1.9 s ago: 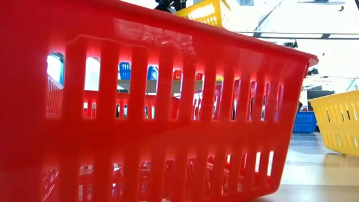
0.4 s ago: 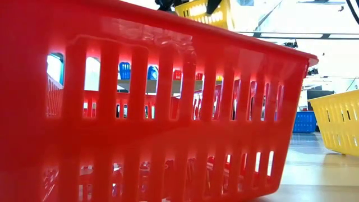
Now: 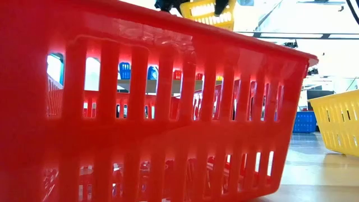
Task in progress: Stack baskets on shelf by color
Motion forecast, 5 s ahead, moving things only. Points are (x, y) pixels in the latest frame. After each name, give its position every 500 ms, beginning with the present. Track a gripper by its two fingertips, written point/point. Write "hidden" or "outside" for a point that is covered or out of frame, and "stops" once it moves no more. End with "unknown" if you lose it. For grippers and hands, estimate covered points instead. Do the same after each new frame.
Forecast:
yellow plastic basket: (209, 15) (213, 16) (214, 12) (219, 24) (224, 37) hidden hidden hidden hidden (227, 70) (227, 70)
robot's left gripper: (187, 23)/(194, 16) (180, 17)/(184, 11) outside (162, 1)/outside (158, 7)/(162, 2) (157, 9)/(160, 5) stops
robot's right gripper: (218, 15)/(218, 15) (222, 15)/(222, 15) (220, 10)/(220, 10) (223, 5)/(223, 5) (229, 37)/(229, 37) (229, 47)/(229, 47) (229, 55)/(229, 55) (232, 61)/(232, 61) (233, 61)/(232, 61) (233, 61)/(232, 61) (235, 48)/(234, 49)

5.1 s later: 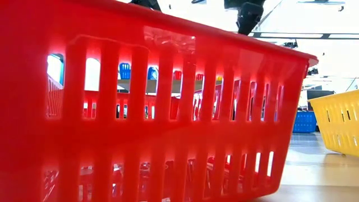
blue plastic basket: (301, 122) (301, 122) (301, 122) (301, 122) (301, 122) (301, 122) (301, 122) (301, 122) (302, 122) (304, 122) (308, 115)
robot's left gripper: (156, 10)/(160, 5) (148, 7)/(151, 2) (147, 8)/(150, 3) (147, 8)/(150, 3) (147, 8)/(150, 3) (147, 8)/(150, 3) (147, 8)/(150, 3) (147, 7)/(150, 3) (149, 5)/outside stops
robot's right gripper: (237, 46)/(236, 47) (251, 42)/(253, 42) (274, 61)/(274, 64) (291, 72)/(288, 75) (300, 75)/(296, 76) (295, 95)/(290, 94) (292, 108)/(289, 105) (298, 112)/(296, 108) (307, 118)/(306, 115) (309, 115)/(309, 115) (319, 104)/(319, 104)

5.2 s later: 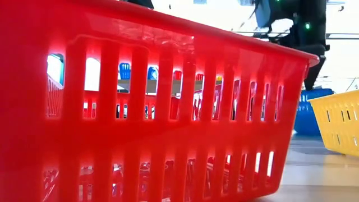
blue plastic basket: (310, 112) (306, 117) (303, 121) (302, 122) (284, 108) (247, 68) (205, 21) (191, 17) (189, 25) (185, 34) (182, 36)
robot's left gripper: (149, 4)/outside (149, 4)/outside (149, 4)/outside (149, 5)/outside (146, 6)/(148, 2) (143, 8)/(146, 3) (139, 8)/(144, 3) (138, 7)/(145, 2) outside (147, 14)/(157, 9) (154, 23)/(164, 19)
robot's right gripper: (309, 91)/(309, 91) (292, 79)/(292, 79) (283, 89)/(287, 89) (295, 111)/(300, 107) (311, 117)/(311, 117) (261, 68)/(261, 68) (215, 18)/(215, 18) (206, 25)/(206, 25) (208, 35)/(208, 35) (210, 40)/(210, 40) (208, 39)/(208, 39)

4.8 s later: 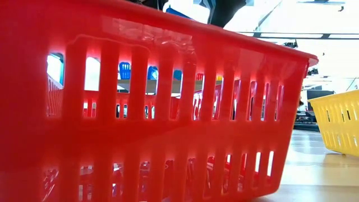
blue plastic basket: (183, 38) (182, 34) (179, 31) (175, 30) (170, 28) (160, 31) hidden hidden hidden (139, 68) (139, 68)
robot's left gripper: (149, 23)/(159, 19) (150, 24)/(160, 20) (150, 25)/(160, 21) (155, 24)/(157, 23) (154, 24)/(155, 24) (144, 18)/(144, 18) (132, 29)/(132, 29) (128, 42)/(128, 42) (128, 47)/(129, 46) (127, 47)/(129, 46) (127, 47)/(132, 45)
robot's right gripper: (209, 39)/(209, 39) (207, 39)/(207, 39) (202, 33)/(202, 33) (198, 29)/(198, 29) (197, 26)/(196, 28) outside/(196, 1) outside/(193, 6) (189, 6)/(193, 12) (191, 10)/(195, 15) (200, 23)/(202, 25) (203, 29)/(205, 31)

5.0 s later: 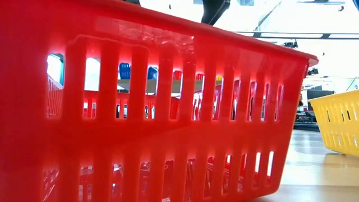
red plastic basket: (150, 105) (150, 105) (150, 105) (150, 105) (153, 105) (164, 102) (175, 99) (189, 71) (173, 28) (180, 15) (191, 22)
robot's left gripper: (127, 47)/(132, 45) (128, 25)/(131, 23) (126, 16)/(128, 13) (127, 11)/(129, 7) (126, 12)/(129, 8) (126, 11)/(129, 7) (126, 11)/(129, 7) (126, 11)/(129, 7) (126, 14)/(129, 10) (127, 17)/(129, 14) (127, 18)/(129, 14)
robot's right gripper: (203, 29)/(205, 31) (201, 18)/(207, 27) (209, 22)/(218, 34) (201, 23)/(211, 44) (209, 26)/(221, 54) (195, 54)/(209, 79) (202, 98)/(218, 119) (199, 111)/(200, 112) (185, 50)/(185, 50) (188, 22)/(188, 22) (199, 17)/(199, 17)

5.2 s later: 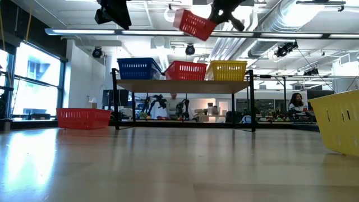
red plastic basket: (195, 25) (192, 37) (190, 49) (188, 53) (188, 53) (187, 53) (187, 56) (187, 62) (187, 68) stops
robot's right gripper: (204, 28)/(204, 28) (195, 47)/(195, 47) (196, 53)/(196, 53) (197, 54)/(197, 54) (197, 54)/(197, 54) (196, 53)/(196, 53) (195, 52)/(196, 53) (193, 51)/(197, 54) (200, 56)/(204, 58) (194, 50)/(198, 52) (193, 48)/(193, 49)

